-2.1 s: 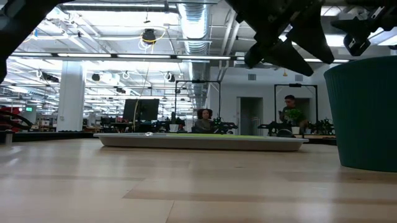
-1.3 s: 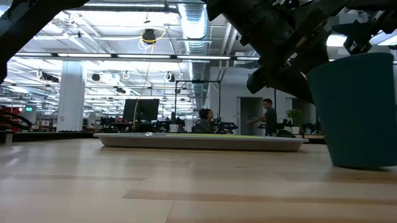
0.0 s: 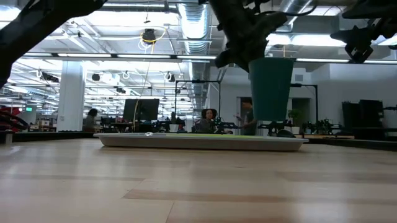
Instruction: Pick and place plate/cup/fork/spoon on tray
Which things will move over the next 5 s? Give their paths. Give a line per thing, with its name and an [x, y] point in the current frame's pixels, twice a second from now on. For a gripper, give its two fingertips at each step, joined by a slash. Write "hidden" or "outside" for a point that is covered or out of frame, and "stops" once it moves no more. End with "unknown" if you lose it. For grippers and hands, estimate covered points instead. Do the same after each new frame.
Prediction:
dark green cup: [271, 87] [268, 84] [263, 82] [252, 89] [250, 103] [248, 109] [247, 114] [245, 117] [244, 120] stops
robot's left gripper: [264, 81]/[264, 81] [261, 79]/[261, 79] [252, 77]/[252, 77] [242, 84]/[242, 84] [243, 94]/[243, 94] [239, 105]/[239, 105] [238, 111]/[238, 111] [237, 115]/[237, 115] [237, 115]/[238, 115] [236, 113]/[241, 112] [240, 106]/[249, 103]
robot's right gripper: [345, 17]/[332, 38] [345, 18]/[332, 39] [345, 20]/[333, 40] [344, 21]/[332, 41] [340, 24]/[330, 43] stops

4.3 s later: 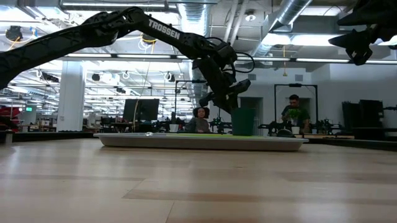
robot's left gripper: [235, 115]/[238, 114] [240, 107]/[248, 104] [241, 80]/[249, 76] [222, 3]/outside outside outside [91, 25]/[96, 10] [88, 36]/[93, 20] [86, 10]/outside [93, 19]/[98, 5] [89, 3]/outside
robot's right gripper: [339, 24]/[329, 43] [339, 24]/[329, 43] [339, 24]/[329, 43] [333, 29]/[326, 46] [331, 30]/[326, 47] [325, 32]/[323, 47] [326, 10]/[321, 23] [321, 14]/[315, 26] [313, 20]/[310, 31] [306, 31]/[303, 43] [298, 31]/[296, 43]

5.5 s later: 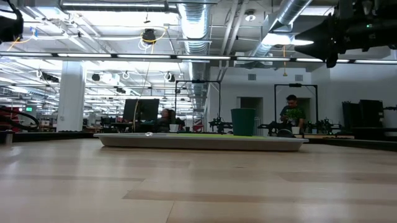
robot's left gripper: outside outside outside outside outside [93, 22]/[79, 7] [102, 47]/[93, 37] [105, 49]/[97, 40] stops
robot's right gripper: [296, 36]/[296, 47] [296, 48]/[298, 57] [296, 47]/[297, 57] [295, 49]/[296, 59] [287, 46]/[289, 54] [292, 60]/[293, 68] [291, 70]/[292, 78] [296, 99]/[299, 107] [298, 104]/[300, 111] stops

